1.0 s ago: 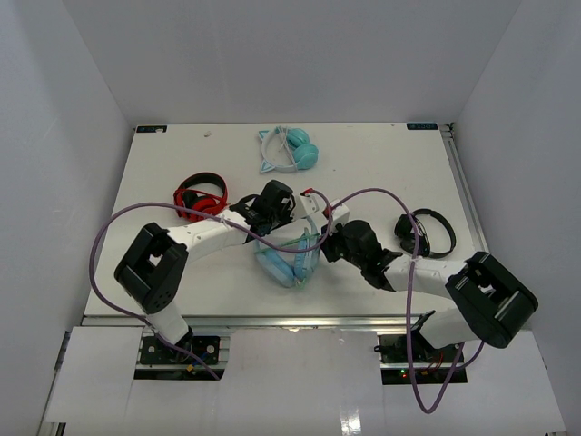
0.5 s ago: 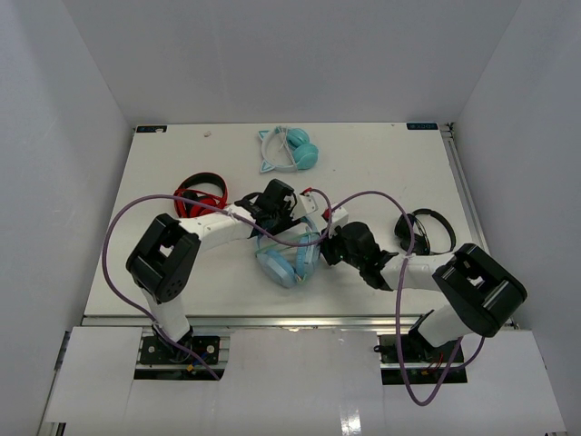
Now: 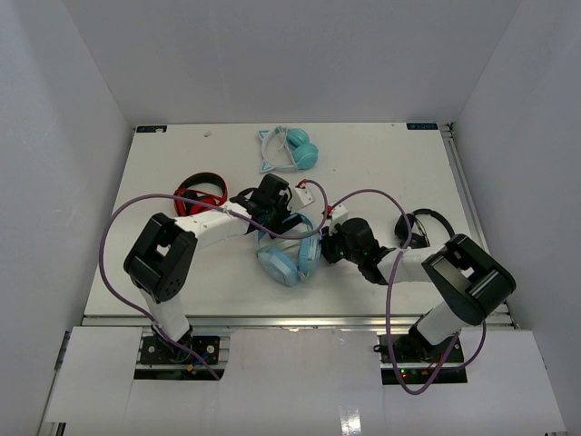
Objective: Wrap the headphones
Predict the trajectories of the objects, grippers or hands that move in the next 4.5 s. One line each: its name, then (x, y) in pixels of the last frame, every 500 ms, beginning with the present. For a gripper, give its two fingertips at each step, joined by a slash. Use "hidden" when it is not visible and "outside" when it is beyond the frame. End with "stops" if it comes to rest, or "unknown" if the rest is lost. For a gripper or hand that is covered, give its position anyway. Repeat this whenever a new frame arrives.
robot's left gripper: (267, 203)/(279, 226) (268, 199)/(282, 223) (270, 191)/(286, 214) (270, 180)/(290, 202) (270, 165)/(294, 185) (266, 168)/(292, 186) (264, 168)/(290, 185) (261, 169)/(288, 186) (261, 174)/(290, 182) (257, 206)/(285, 212)
robot's right gripper: (317, 246)/(317, 246) (317, 243)/(322, 241) (319, 244)/(325, 241) (321, 247)/(329, 243) (324, 249)/(328, 246) (323, 239)/(325, 238) (325, 237)/(329, 235) (328, 236)/(337, 233) (325, 213)/(350, 206) (332, 190)/(360, 184)

